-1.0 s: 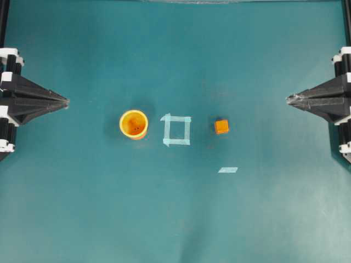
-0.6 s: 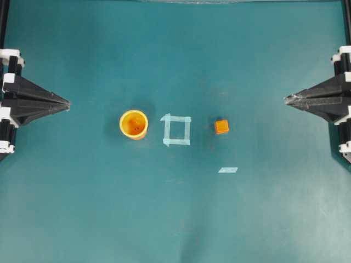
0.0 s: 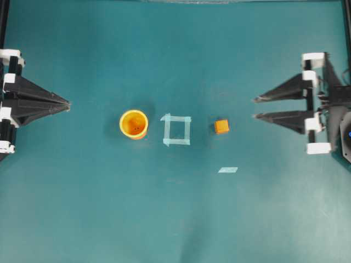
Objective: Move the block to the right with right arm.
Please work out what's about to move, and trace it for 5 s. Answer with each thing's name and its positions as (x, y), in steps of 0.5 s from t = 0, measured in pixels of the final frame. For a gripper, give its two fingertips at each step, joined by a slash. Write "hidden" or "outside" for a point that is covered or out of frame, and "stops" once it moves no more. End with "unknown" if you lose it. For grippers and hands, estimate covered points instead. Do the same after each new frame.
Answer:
small orange block: (222, 127) (222, 127) (222, 127) hidden (222, 125) (223, 122) (236, 114) (261, 114) (287, 113) (318, 116) (342, 122)
robot's right gripper: (260, 127)/(258, 92) (229, 136)/(228, 101) (219, 143)/(216, 111) (218, 138)/(215, 108) (220, 138)/(218, 110) (220, 135)/(219, 110) (232, 128)/(231, 101) (252, 127)/(251, 99) (288, 127)/(287, 98) (319, 129)/(318, 100) (343, 135)/(341, 106)

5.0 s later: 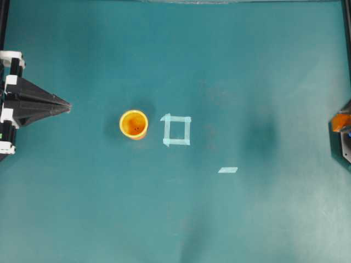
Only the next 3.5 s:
small orange block: (341, 122) (350, 124) stops
robot's right gripper: (341, 135)/(340, 106) outside stops

